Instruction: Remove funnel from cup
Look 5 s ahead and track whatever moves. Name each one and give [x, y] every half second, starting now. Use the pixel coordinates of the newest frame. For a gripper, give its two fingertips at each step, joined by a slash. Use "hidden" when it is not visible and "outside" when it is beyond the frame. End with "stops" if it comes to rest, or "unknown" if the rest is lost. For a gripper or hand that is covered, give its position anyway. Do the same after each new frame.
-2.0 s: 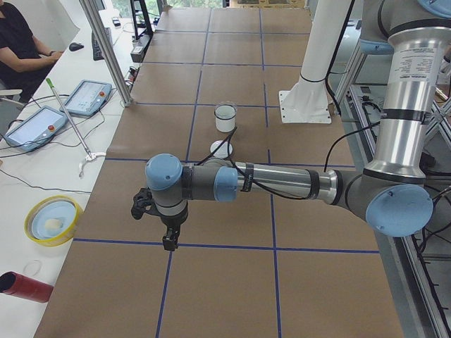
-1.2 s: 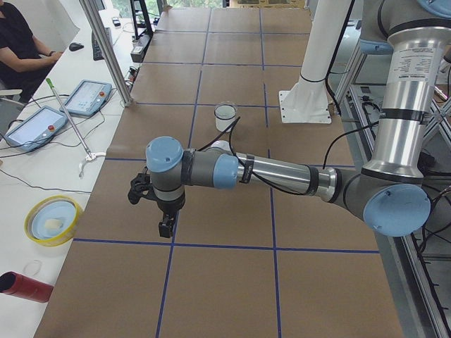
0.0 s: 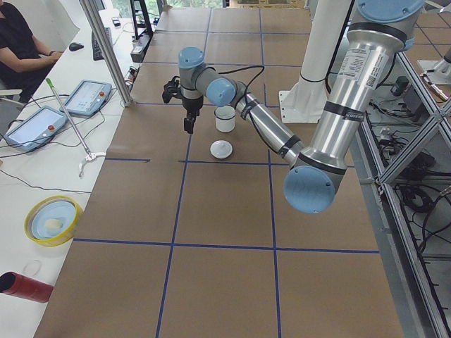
clear glass funnel: [225, 111] [226, 111] [226, 111] [226, 111] [225, 112] [223, 112] [220, 105] [216, 98] [205, 94] [183, 94] [163, 96]
robot's left gripper: [191, 134]/[197, 118] [200, 124]/[205, 110] [217, 121]/[220, 108] [220, 123]/[222, 113] [221, 122]/[222, 118] [221, 119]/[221, 119] [222, 116]/[222, 116] [221, 110]/[221, 110] [207, 98]/[208, 97] [187, 93]/[187, 92] [161, 109]/[162, 109]

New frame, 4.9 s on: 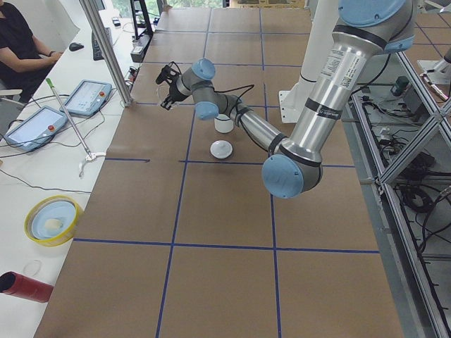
clear glass funnel: [163, 94] [160, 114] [160, 126] [165, 131] [170, 136] [169, 137] [169, 139] [170, 141] [171, 142] stops
robot's left gripper: [164, 107]/[164, 106] [156, 126]/[157, 125] [166, 137]/[167, 136] [172, 141]/[172, 141] [170, 142]/[170, 142] [169, 143]/[170, 141] [167, 145]/[174, 137] [166, 136]/[175, 127] [168, 131]/[178, 122] [180, 138]/[189, 125] [197, 146]/[201, 131]

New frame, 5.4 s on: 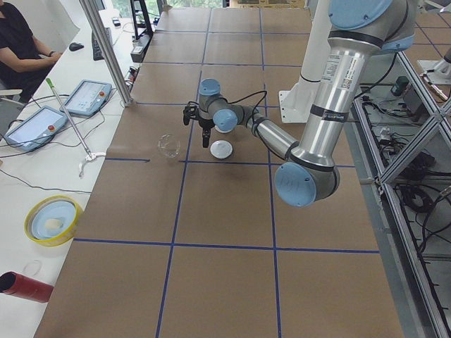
white round lid: [221, 149] [221, 149] [221, 148] [221, 146] [221, 145] [221, 144] [221, 142] [219, 124] [217, 108] [219, 108] [221, 109]
robot's left gripper: [206, 147]/[208, 133] [220, 149]/[220, 135] [222, 147]/[222, 138] [221, 146]/[221, 138] [220, 146]/[221, 139] [220, 146]/[221, 140] [221, 143]/[222, 138] [215, 123]/[215, 118] [216, 105]/[216, 101] [221, 105]/[220, 101] [220, 107]/[220, 102]

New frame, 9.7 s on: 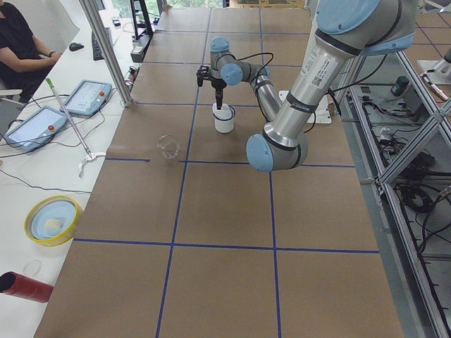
robot's left gripper: [219, 110]/[220, 98] [219, 109]/[220, 96] [218, 109]/[219, 96] [218, 110]/[219, 98] [218, 110]/[219, 97] [218, 108]/[219, 95] [221, 106]/[221, 94] [224, 108]/[224, 96] [228, 110]/[228, 97] [230, 111]/[231, 99] [232, 112]/[232, 100]

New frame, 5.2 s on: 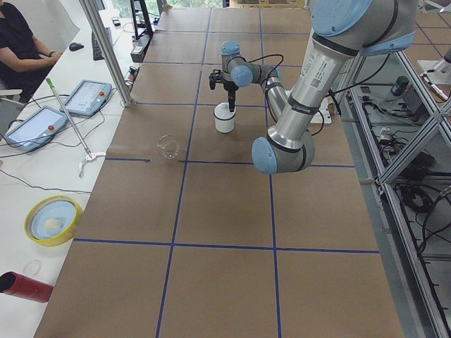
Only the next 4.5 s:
robot's left gripper: [232, 112]/[233, 100] [233, 112]/[233, 100] [233, 109]/[234, 97] [234, 102]/[235, 90] [232, 102]/[233, 89] [231, 105]/[231, 92] [231, 105]/[231, 93] [230, 99]/[231, 85] [211, 103]/[215, 89] [190, 136]/[197, 121]

